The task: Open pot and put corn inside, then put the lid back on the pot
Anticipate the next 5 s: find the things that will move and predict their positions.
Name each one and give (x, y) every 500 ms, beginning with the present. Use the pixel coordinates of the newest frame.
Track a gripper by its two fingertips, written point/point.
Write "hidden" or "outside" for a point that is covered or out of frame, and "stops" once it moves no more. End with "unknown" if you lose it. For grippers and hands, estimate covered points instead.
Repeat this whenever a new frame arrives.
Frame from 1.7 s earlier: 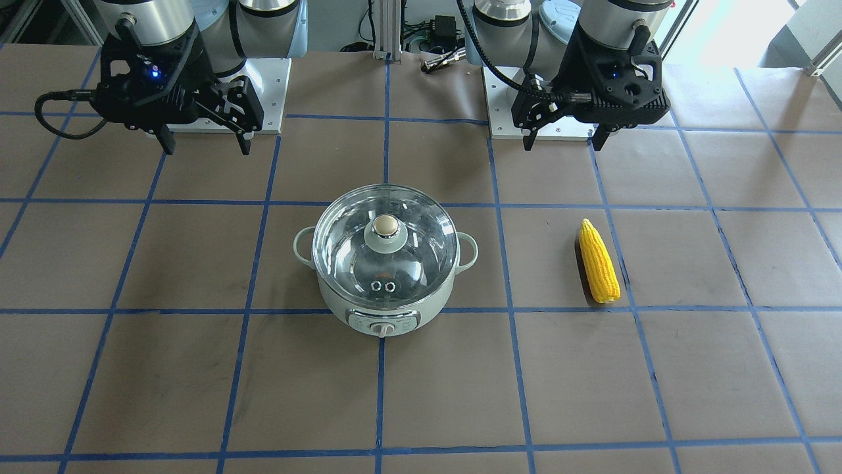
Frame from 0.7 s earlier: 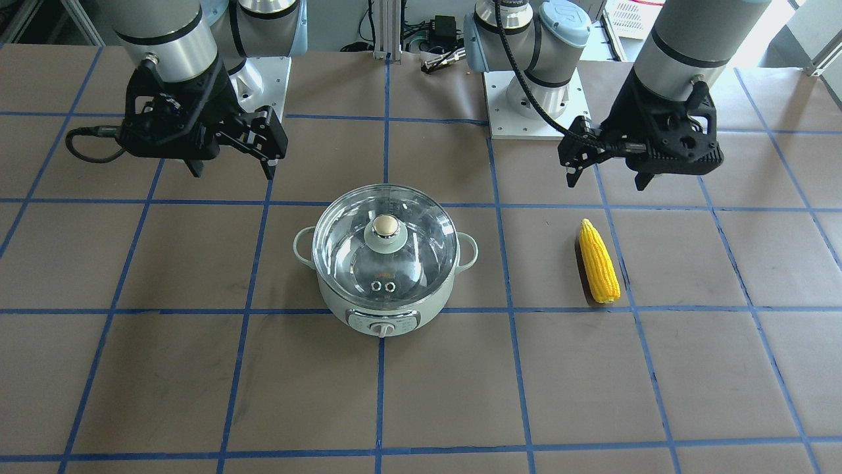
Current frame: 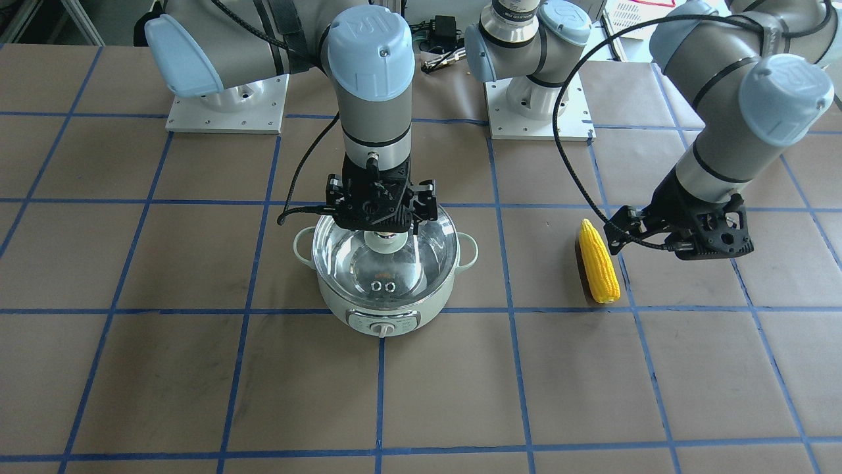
glass pot lid: (385, 241) (385, 241) (385, 241) (386, 240) (387, 239) (338, 223) (250, 199) (181, 176) (189, 161) stops
yellow corn cob: (599, 262) (599, 262) (599, 262) (599, 262) (599, 262) (597, 262) (575, 237) (541, 212) (473, 206) (426, 220) (404, 243)
robot's left gripper: (665, 244)/(614, 248) (635, 266)/(589, 269) (628, 272)/(584, 276) (623, 271)/(582, 275) (622, 276)/(584, 280) (611, 280)/(591, 280) (597, 252)/(581, 250) (555, 233)/(536, 230) (477, 228)/(457, 225) (431, 241)/(412, 238) (407, 265)/(387, 263)
robot's right gripper: (409, 229)/(353, 225) (405, 232)/(352, 226) (401, 236)/(357, 230) (395, 237)/(365, 232) (397, 233)/(368, 229) (359, 211)/(327, 206) (208, 179)/(171, 176) (188, 162)/(150, 160) (197, 145)/(161, 144) stops

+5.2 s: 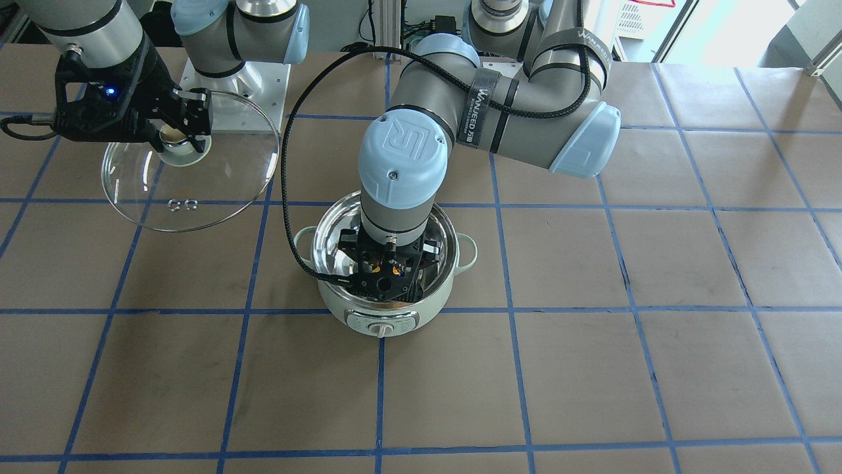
glass pot lid: (192, 161) (193, 161) (193, 161) (193, 161) (193, 167) (192, 173) (220, 185) (285, 206) (350, 227) (383, 239) (385, 242)
robot's left gripper: (398, 270)/(379, 267) (393, 272)/(373, 269) (398, 264)/(379, 263) (387, 280)/(367, 280) (388, 277)/(349, 277) (393, 276)/(349, 275) (450, 270)/(386, 267) (570, 230)/(500, 232) (631, 210)/(558, 214) (628, 216)/(559, 217) (613, 219)/(545, 217)
robot's right gripper: (199, 146)/(163, 145) (199, 146)/(163, 145) (199, 146)/(163, 145) (200, 146)/(164, 145) (200, 146)/(164, 146) (199, 151)/(163, 149) (238, 176)/(203, 173) (334, 199)/(302, 195) (391, 220)/(361, 216) (397, 231)/(368, 227) (397, 234)/(368, 230)

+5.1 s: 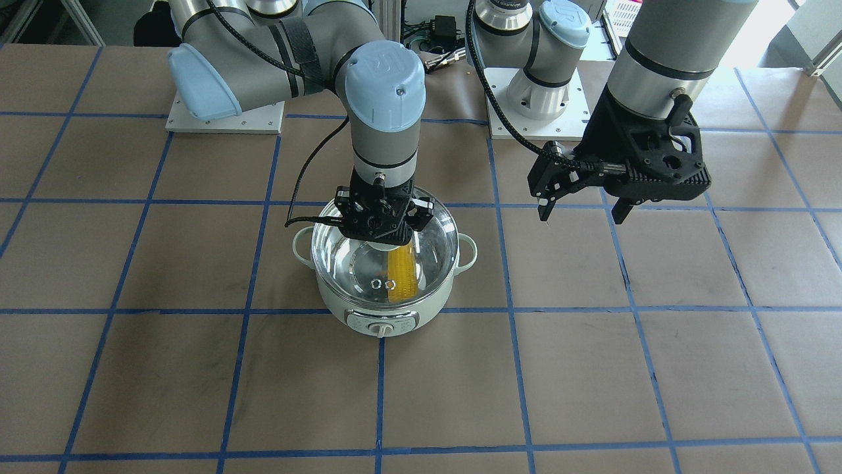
robot's right gripper: (397, 234)/(368, 230) (396, 235)/(368, 230) (397, 237)/(368, 233) (398, 241)/(370, 237) (409, 241)/(361, 235) (411, 231)/(355, 224) (397, 169)/(336, 164) (374, 153)/(311, 148) (282, 158)/(211, 156) (206, 161)/(131, 160) (204, 158)/(129, 158)

